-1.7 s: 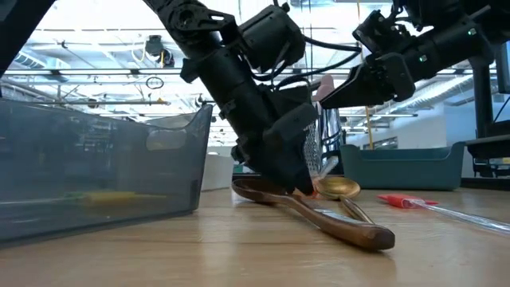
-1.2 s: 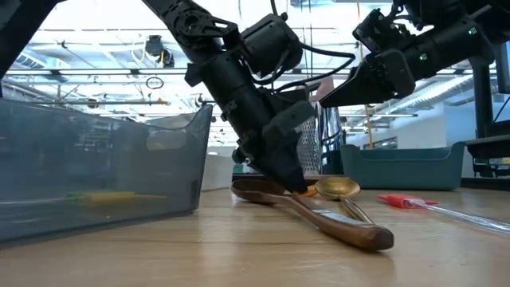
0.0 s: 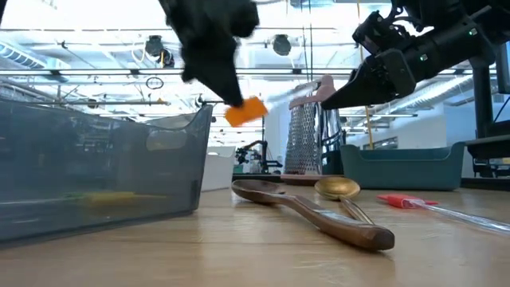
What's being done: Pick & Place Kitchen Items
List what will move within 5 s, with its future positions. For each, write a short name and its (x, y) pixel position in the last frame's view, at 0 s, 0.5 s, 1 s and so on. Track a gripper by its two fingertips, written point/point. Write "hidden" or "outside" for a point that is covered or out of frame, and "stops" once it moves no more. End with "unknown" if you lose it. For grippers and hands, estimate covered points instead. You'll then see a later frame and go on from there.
orange spatula with clear handle: (269, 102) (185, 86) (101, 69) (65, 90) (50, 143) (36, 195) (36, 201) stops
robot's left gripper: (240, 107)/(240, 107) (161, 46)/(161, 46) (49, 36)/(49, 35) outside outside outside (20, 129)/(21, 122) (90, 119)/(95, 113) (155, 113)/(156, 107) (192, 103)/(193, 96) (216, 96)/(216, 91)
robot's right gripper: (323, 105)/(322, 105) (323, 106)/(322, 104) (318, 95)/(316, 90) (314, 84)/(312, 79) (314, 84)/(312, 79) (314, 84)/(312, 79) (313, 83)/(313, 80) (315, 83)/(315, 87) (346, 77)/(335, 88) (390, 98)/(372, 117) (356, 104)/(349, 116)

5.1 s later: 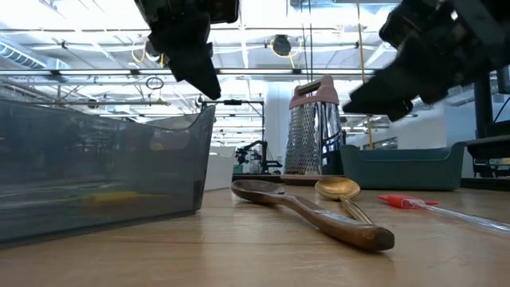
green spatula with clear handle: hidden hidden hidden hidden hidden (490, 163) (387, 89) (288, 25) (248, 11) (240, 10) (241, 12)
robot's left gripper: (218, 97)/(217, 93) (223, 106)/(223, 104) (218, 112)/(217, 110) (219, 112)/(218, 110) (219, 112)/(218, 111) (200, 115)/(199, 114) (195, 55)/(194, 51) outside outside (235, 5)/outside (238, 7)/outside
robot's right gripper: (349, 93)/(343, 106) (347, 13)/(344, 38) outside outside outside (494, 176)/(495, 176) (331, 19)/(331, 20) outside outside outside outside

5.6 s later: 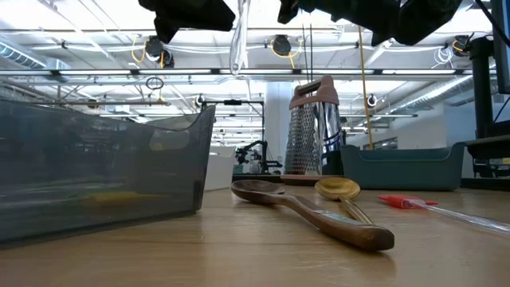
green spatula with clear handle: (242, 14) (240, 9) (239, 10) (238, 11) (237, 13) (237, 15) (237, 16) (237, 19) (236, 21) (233, 27) (217, 22)
robot's left gripper: (232, 27)/(233, 20) (238, 25)/(239, 19) (251, 45)/(253, 39) (250, 41)/(250, 40) (248, 45)/(248, 45) (248, 46)/(248, 46) (248, 47)/(248, 47) (248, 47)/(248, 47) (246, 50)/(246, 50) (243, 55)/(243, 55) (221, 57)/(221, 56)
robot's right gripper: outside outside outside outside outside outside outside outside outside (241, 12)/(241, 14) (248, 33)/(247, 39)

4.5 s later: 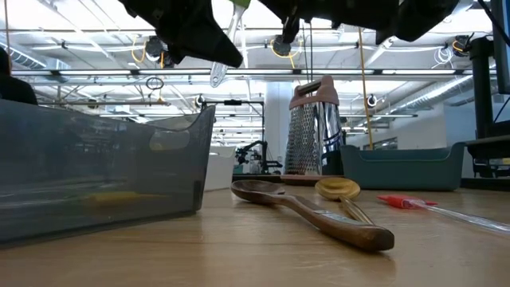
orange spatula with clear handle: (36, 201) (36, 201) (36, 201) (27, 201) hidden (20, 203) stops
green spatula with clear handle: (233, 27) (217, 22) (92, 50) (57, 105) (39, 157) (38, 183) (40, 188) stops
translucent gray plastic bin: (100, 170) (100, 170) (100, 170) (94, 168) (93, 146) (90, 153) (88, 167) stops
robot's left gripper: (243, 55)/(243, 55) (221, 57)/(221, 56) (90, 78)/(91, 77) outside outside outside (78, 84)/(82, 65) (164, 69)/(165, 53) (206, 61)/(205, 47) (204, 59)/(202, 45) (203, 59)/(201, 45)
robot's right gripper: (241, 12)/(241, 14) (248, 33)/(247, 39) (259, 60)/(258, 62) (259, 60)/(258, 59) (259, 58)/(258, 57) (259, 59)/(258, 58) (260, 61)/(258, 62) (282, 85)/(273, 87) (398, 183)/(371, 181) (436, 187)/(396, 185) (433, 210)/(396, 202)

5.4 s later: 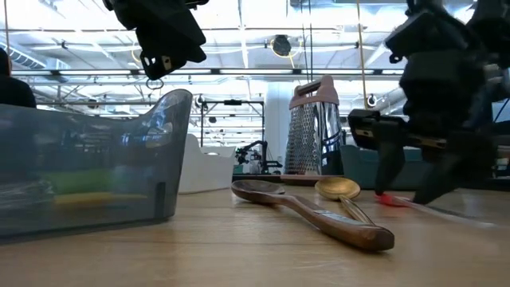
red spatula with clear handle: (432, 210) (423, 209) (414, 208) (405, 207) (403, 200) (404, 196) (418, 203) (429, 206) (435, 207) stops
robot's left gripper: (203, 59)/(202, 44) (206, 61)/(205, 47) (206, 61)/(206, 46) (206, 61)/(206, 46) (206, 61)/(206, 47) (207, 62)/(207, 47) (206, 62)/(207, 47) (223, 55)/(225, 40) stops
robot's right gripper: (409, 218)/(379, 207) (382, 206)/(368, 200) (367, 160)/(349, 156) (361, 174)/(357, 180) (364, 194)/(361, 199) (367, 198)/(366, 199) (354, 181)/(354, 181) (358, 148)/(358, 148) (378, 169)/(373, 172) (391, 186)/(385, 198) (400, 187)/(397, 198)

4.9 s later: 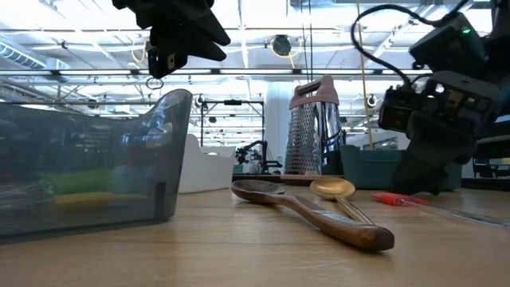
red spatula with clear handle: (438, 210) (438, 210) (438, 210) (439, 210) (443, 211) (447, 213) (456, 218) (468, 223) (473, 229) stops
robot's left gripper: (224, 57)/(227, 44) (224, 57)/(227, 44) (225, 57)/(227, 44) (224, 57)/(227, 44) (225, 56)/(228, 42) (225, 56)/(228, 42) (225, 56)/(228, 42) (226, 56)/(228, 42) (230, 50)/(232, 36) (238, 38)/(238, 25) (245, 29)/(245, 15)
robot's right gripper: (403, 193)/(400, 204) (397, 189)/(395, 194) (386, 188)/(385, 193) (389, 198)/(388, 209) (426, 220)/(422, 230) (443, 235)/(440, 242) (473, 245)/(467, 252) (493, 246)/(490, 248) (496, 241)/(494, 242) (449, 163)/(429, 171) (496, 155)/(438, 162)

